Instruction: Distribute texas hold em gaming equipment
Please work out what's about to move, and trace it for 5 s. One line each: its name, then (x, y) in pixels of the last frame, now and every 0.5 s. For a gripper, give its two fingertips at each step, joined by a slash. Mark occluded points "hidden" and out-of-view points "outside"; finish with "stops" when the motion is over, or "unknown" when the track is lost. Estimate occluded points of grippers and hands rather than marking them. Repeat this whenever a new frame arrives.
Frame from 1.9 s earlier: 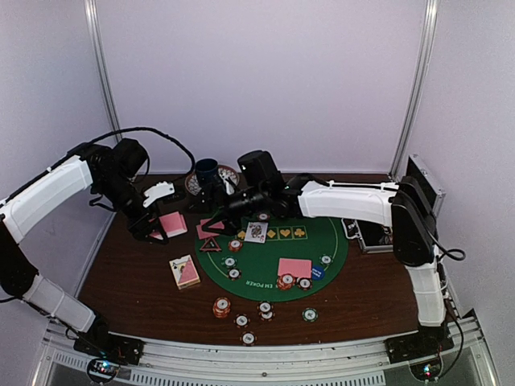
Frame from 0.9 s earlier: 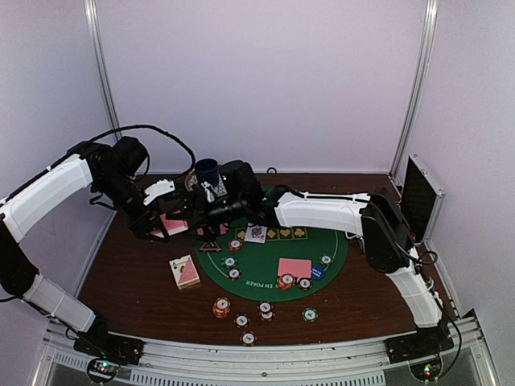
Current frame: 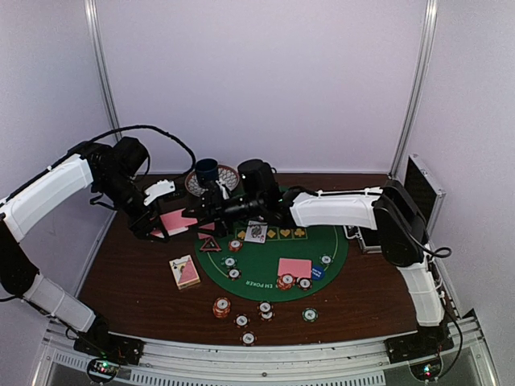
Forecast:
red-backed playing card: (179, 220) (178, 218) (177, 216) (203, 205) (229, 194) (247, 206) (253, 224) hidden (268, 234) stops
robot's right gripper: (183, 214)/(192, 228) (185, 210)/(189, 217) (184, 212)/(187, 217) (193, 217)/(193, 217) (231, 198)/(231, 199) (266, 214)/(266, 213) (275, 223)/(275, 223) (269, 237)/(270, 224) (270, 246)/(276, 221) (284, 210)/(304, 203) (237, 214)/(257, 223)

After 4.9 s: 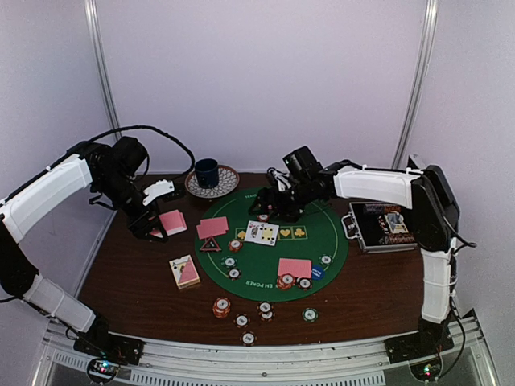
red-backed playing card: (168, 223) (169, 223) (170, 223) (173, 223) (176, 223) (179, 220) (178, 220) (177, 219) (200, 208) (233, 205) (262, 211)
robot's right gripper: (249, 213)/(270, 219) (194, 212)/(211, 229) (180, 213)/(195, 233) (169, 219)/(183, 238) (178, 220)/(187, 234) (185, 215)/(192, 227) (188, 211)/(191, 218) (184, 215)/(187, 220) (199, 217)/(199, 217) (258, 196)/(258, 196) (285, 218)/(285, 218)

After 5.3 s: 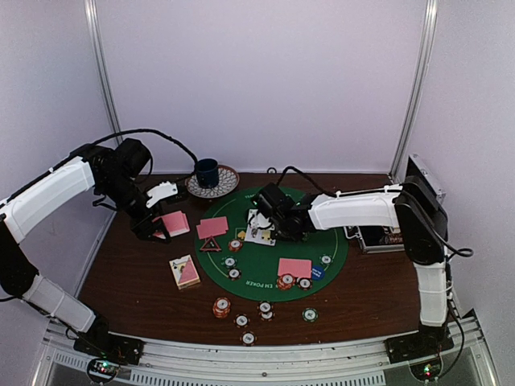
red-backed playing card: (261, 220) (264, 231) (277, 234) stops
robot's right gripper: (283, 219)/(283, 219) (279, 236)/(281, 219) (276, 216)/(292, 188) (252, 192)/(282, 185) (198, 217)/(220, 232) (180, 214)/(197, 233) (169, 218)/(184, 237) (173, 221)/(184, 237) (184, 217)/(193, 231) (189, 208)/(195, 217) (186, 208)/(190, 216)

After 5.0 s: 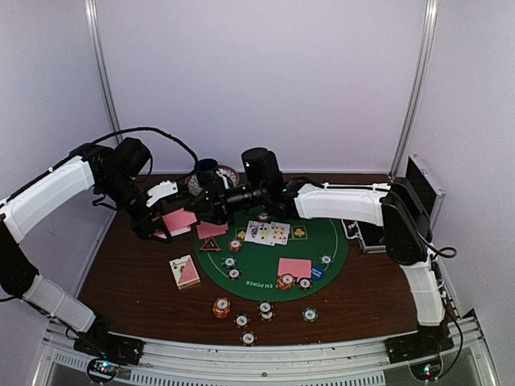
red-backed playing card: (179, 220) (183, 217) (279, 197) (297, 218) (299, 224) stops
red-backed playing card: (172, 224) (173, 224) (172, 222) (172, 222) (172, 222) (172, 222) (174, 221) (175, 220) (177, 220) (178, 220) (184, 220)
robot's right gripper: (185, 209)/(189, 216) (195, 214)/(195, 214) (287, 195)/(287, 195) (304, 218)/(304, 218) (307, 218)/(309, 219) (308, 213)/(322, 218) (244, 199)/(265, 208) (206, 201)/(227, 215) (190, 206)/(209, 224) (176, 217)/(194, 235) (182, 218)/(197, 234)

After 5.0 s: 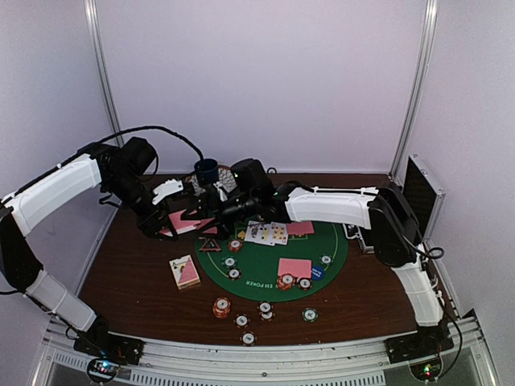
deck of red-backed cards: (178, 224) (177, 225) (176, 226) (174, 231) (170, 234) (169, 234) (162, 240) (154, 259) (154, 278) (158, 283) (159, 285)
red-backed playing card: (184, 220) (197, 218) (210, 217) (271, 209) (300, 224) (304, 234) stops
robot's left gripper: (173, 223)/(176, 238) (173, 222)/(177, 238) (171, 225)/(175, 241) (169, 229)/(172, 245) (164, 232)/(168, 248) (164, 231)/(168, 248) (156, 237)/(161, 252) (145, 262)/(149, 278) (148, 276)/(151, 293) (153, 271)/(156, 295) (152, 221)/(163, 243)
robot's right gripper: (184, 218)/(198, 233) (193, 212)/(199, 221) (207, 214)/(207, 214) (281, 198)/(281, 198) (303, 222)/(303, 222) (305, 226)/(317, 231) (307, 211)/(329, 217) (307, 203)/(331, 209) (309, 210)/(335, 217) (312, 208)/(339, 215) (344, 185)/(374, 191)

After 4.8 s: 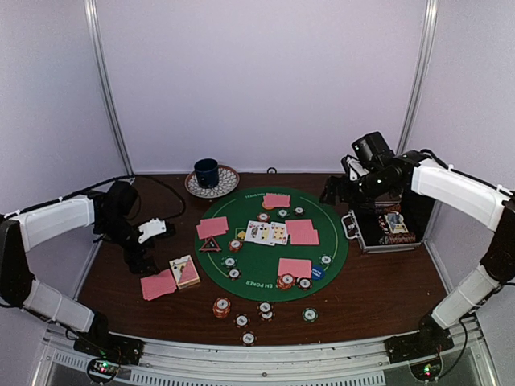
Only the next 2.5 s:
robot's left gripper: (154, 248)/(159, 273) (148, 216)/(166, 230) (144, 221)/(165, 230) (133, 224)/(157, 231) (131, 220)/(156, 226) (131, 220)/(156, 226)
robot's right gripper: (320, 201)/(349, 207) (385, 189)/(417, 191) (398, 215)/(426, 217) (391, 209)/(419, 212) (388, 207)/(416, 210) (387, 207)/(414, 209)

